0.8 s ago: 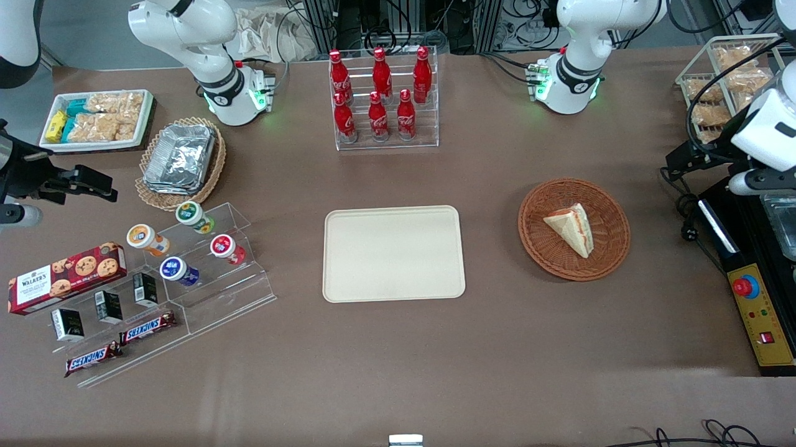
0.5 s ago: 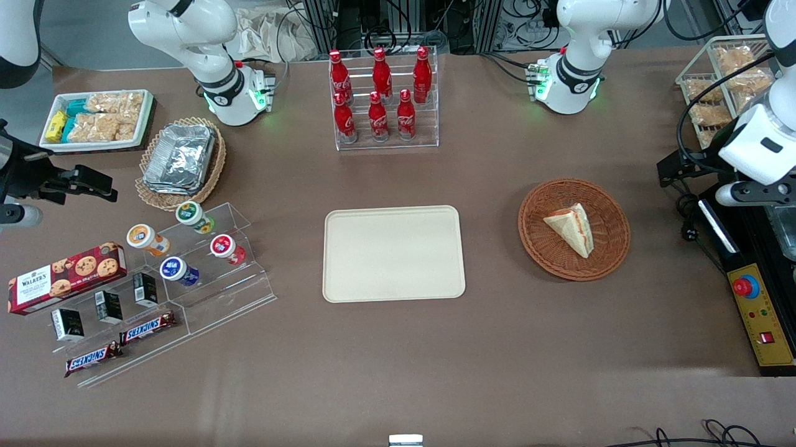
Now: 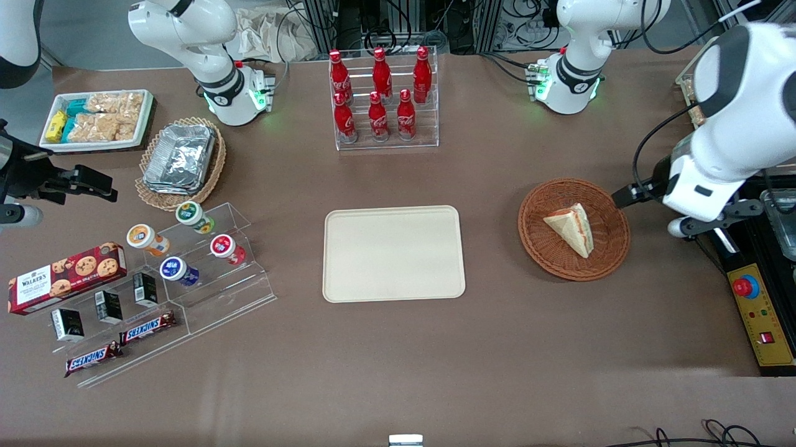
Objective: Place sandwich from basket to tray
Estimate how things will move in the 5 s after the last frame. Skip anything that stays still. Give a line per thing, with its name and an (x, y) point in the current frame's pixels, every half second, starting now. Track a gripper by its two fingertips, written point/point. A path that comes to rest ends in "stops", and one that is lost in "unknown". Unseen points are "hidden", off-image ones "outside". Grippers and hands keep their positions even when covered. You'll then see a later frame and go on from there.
triangular sandwich: (572, 230) (572, 230) (572, 230) (572, 230) (591, 221) (611, 211) (599, 211) (533, 227) (474, 248) (451, 258) (445, 259)
gripper: (621, 205)/(665, 191) (583, 218)/(612, 197) (570, 226)/(595, 205) (561, 231)/(581, 213) (565, 229)/(574, 221) (592, 214)/(599, 210) (615, 194)/(625, 191) (530, 207)/(539, 205) (465, 236)/(473, 235) (442, 248)/(449, 247) (443, 251)/(451, 250)

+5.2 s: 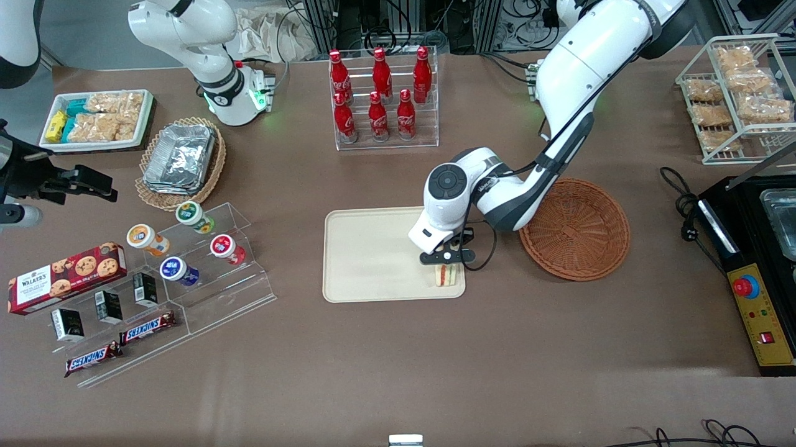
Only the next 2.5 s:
gripper: (440, 249)/(450, 249) (428, 249)/(460, 247) (438, 257)/(474, 251) (525, 249)/(565, 230) (631, 201)/(681, 191) (671, 188)/(725, 184)

